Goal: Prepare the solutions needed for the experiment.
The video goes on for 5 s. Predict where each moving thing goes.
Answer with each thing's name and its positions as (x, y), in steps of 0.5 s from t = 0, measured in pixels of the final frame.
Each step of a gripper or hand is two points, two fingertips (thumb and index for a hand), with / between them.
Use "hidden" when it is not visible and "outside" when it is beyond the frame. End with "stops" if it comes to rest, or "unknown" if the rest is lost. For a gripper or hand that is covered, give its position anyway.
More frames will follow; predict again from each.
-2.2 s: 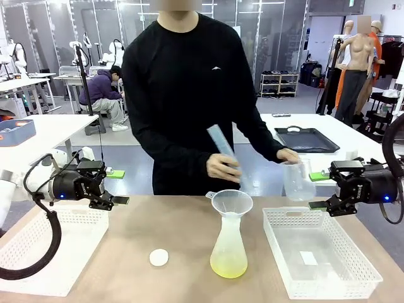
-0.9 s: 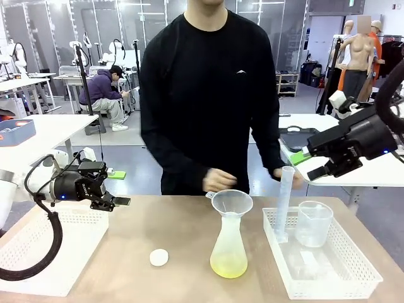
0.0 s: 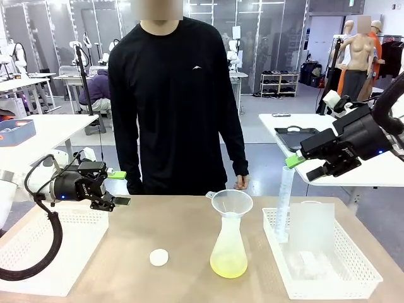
clear plastic funnel: (231, 207) (231, 207) (231, 207) (231, 207) (231, 207) (231, 207) (231, 208) (229, 205) (228, 186) (233, 177) (253, 176)
hand on the right: (239, 186)/(244, 188) (229, 182)/(232, 184) (233, 191)/(237, 194) (233, 192)/(237, 196) (229, 191)/(233, 196) stops
robot's right gripper: (306, 178)/(288, 164) (285, 199)/(259, 187) (266, 208)/(238, 197) (260, 207)/(232, 198) (253, 212)/(236, 207) (248, 212)/(242, 210) (245, 211)/(244, 211) (243, 209)/(242, 208) (242, 192)/(241, 192) (248, 180)/(246, 179) (265, 179)/(263, 178)

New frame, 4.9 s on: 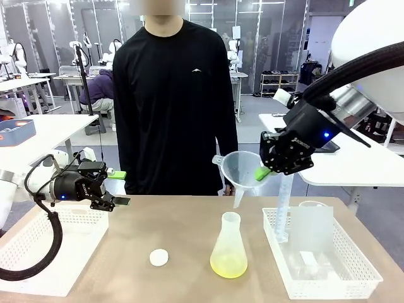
clear plastic funnel: (242, 175) (296, 181) (332, 184) (330, 214) (329, 245) (324, 264) (328, 270) (328, 271) (315, 268) (318, 270) (324, 270)
conical flask with yellow liquid: (229, 247) (229, 247) (229, 247) (229, 247) (229, 247) (209, 218) (197, 196) (197, 190) (205, 181) (202, 196) (184, 198)
white screw cap: (159, 258) (159, 258) (159, 258) (159, 258) (159, 258) (159, 258) (159, 258) (159, 258) (159, 258) (188, 161) (182, 168)
hand on the left: (138, 200)/(135, 208) (138, 200)/(135, 208) (140, 200)/(137, 208) (143, 196)/(140, 203) (146, 192)/(143, 198) (145, 193)/(143, 199) (143, 193)/(140, 199) (148, 210)/(142, 216) (166, 260)/(151, 266) (186, 155)/(187, 169) (176, 164)/(181, 167)
hand on the right: (227, 191)/(230, 196) (228, 193)/(232, 196) (222, 184)/(227, 189) (221, 202)/(232, 209) (220, 219)/(238, 230) (208, 180)/(215, 199) (199, 162)/(196, 180) (199, 159)/(197, 176) (207, 152)/(210, 165) (202, 165)/(202, 181) (189, 167)/(186, 182)
robot's right gripper: (258, 178)/(257, 178) (310, 183)/(309, 182) (343, 187)/(342, 186) (346, 224)/(345, 223) (348, 254)/(339, 249) (357, 256)/(331, 242) (357, 256)/(330, 242) (357, 256)/(330, 242) (353, 254)/(327, 239) (318, 235)/(302, 210) (292, 220)/(290, 191)

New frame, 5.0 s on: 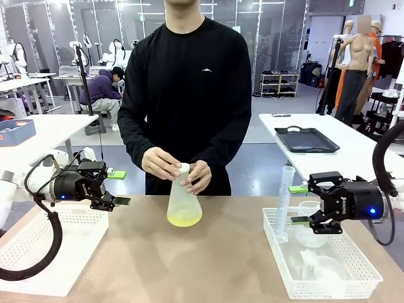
clear plastic funnel: (324, 270) (322, 270) (318, 270) (314, 268) stops
conical flask with yellow liquid: (184, 198) (188, 198) (189, 200) (187, 215) (180, 241) (178, 246) stops
white screw cap: (182, 168) (185, 169) (187, 172) (186, 186) (179, 213) (177, 218) stops
hand on the left: (176, 164)/(181, 167) (184, 161)/(185, 173) (187, 164)/(190, 182) (189, 180)/(184, 196) (188, 209)/(175, 223) (177, 191)/(170, 195) (141, 191)/(138, 198) (139, 198)/(136, 205) (180, 186)/(178, 194) (222, 174)/(221, 184) (272, 231)/(276, 244)
hand on the right: (189, 167)/(186, 182) (192, 168)/(189, 183) (194, 169)/(192, 184) (198, 174)/(211, 192) (233, 181)/(238, 188) (237, 187)/(239, 193) (228, 188)/(230, 194) (225, 184)/(227, 187) (237, 181)/(238, 185) (248, 179)/(250, 183) (265, 182)/(266, 190)
robot's left gripper: (125, 178)/(129, 201) (125, 178)/(129, 201) (125, 178)/(129, 201) (125, 178)/(129, 201) (125, 178)/(129, 201) (125, 178)/(129, 201) (125, 179)/(129, 201) (125, 189)/(132, 195) (122, 198)/(130, 191) (124, 205)/(132, 198) (120, 208)/(130, 187)
robot's right gripper: (292, 220)/(290, 191) (284, 218)/(287, 190) stops

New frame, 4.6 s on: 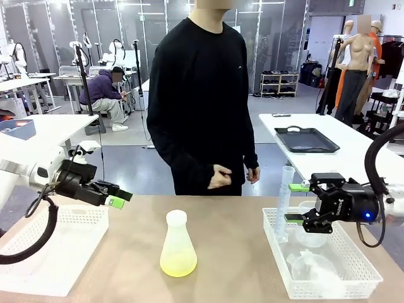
translucent graduated cylinder: (284, 204) (284, 204) (281, 201) (266, 182) (261, 155) (267, 117) (281, 113) (292, 117) stops
clear plastic beaker: (314, 224) (314, 224) (310, 221) (292, 204) (280, 173) (284, 129) (295, 123) (306, 128) stops
clear plastic funnel: (312, 268) (312, 268) (307, 263) (284, 236) (272, 191) (291, 140) (302, 134) (313, 138) stops
white perforated plastic basket: (320, 252) (320, 252) (313, 248) (281, 224) (270, 184) (286, 140) (297, 133) (308, 136) stops
hand on the left: (230, 172)/(229, 182) (282, 246)/(288, 260) (297, 267)/(309, 282) (259, 235)/(268, 247) (255, 192)/(257, 197) (288, 146)/(288, 155) (302, 135)/(299, 143) (312, 136)/(309, 145) stops
hand on the right: (250, 178)/(252, 183) (268, 183)/(270, 192) (278, 199)/(291, 204) (275, 184)/(283, 190) (266, 160)/(272, 163) (269, 128)/(275, 129) (282, 121)/(288, 121) (292, 123)/(298, 125) stops
robot's left gripper: (124, 205)/(131, 196) (121, 207)/(130, 185) (122, 208)/(131, 185) (144, 206)/(154, 183) (161, 204)/(172, 182) (162, 217)/(176, 194) (158, 224)/(175, 201) (159, 231)/(176, 209) (161, 232)/(179, 212) (167, 234)/(185, 215) (171, 236)/(190, 217)

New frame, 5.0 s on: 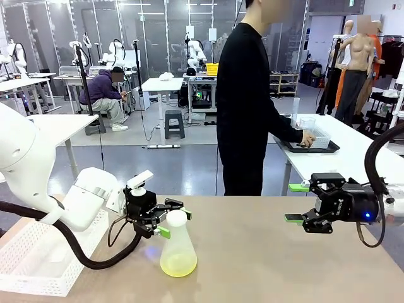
conical flask with yellow liquid: (178, 246) (178, 246) (179, 245) (179, 244) (177, 239) (171, 217) (143, 194) (88, 181) (39, 190) (29, 208) (40, 222)
white screw cap: (177, 218) (177, 218) (179, 216) (177, 214) (177, 209) (173, 186) (146, 161) (86, 149) (28, 157) (15, 176) (28, 194)
robot's left gripper: (171, 236)/(190, 217) (176, 239)/(196, 221) (184, 236)/(197, 225) (191, 231)/(192, 230) (189, 231)/(194, 227) (189, 206)/(194, 203) (161, 181)/(168, 179) (101, 166)/(107, 162) (40, 170)/(46, 166) (33, 185)/(39, 181) (48, 208)/(53, 203)

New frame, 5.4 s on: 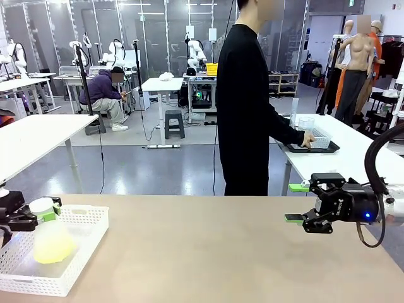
robot's left gripper: (57, 216)/(62, 212) (62, 218)/(68, 212) (54, 225)/(70, 209) (49, 226)/(69, 208) (53, 222)/(70, 206) (52, 223)/(70, 206) (34, 220)/(53, 203) (0, 216)/(25, 200) outside/(19, 183) outside/(30, 172) outside/(31, 179)

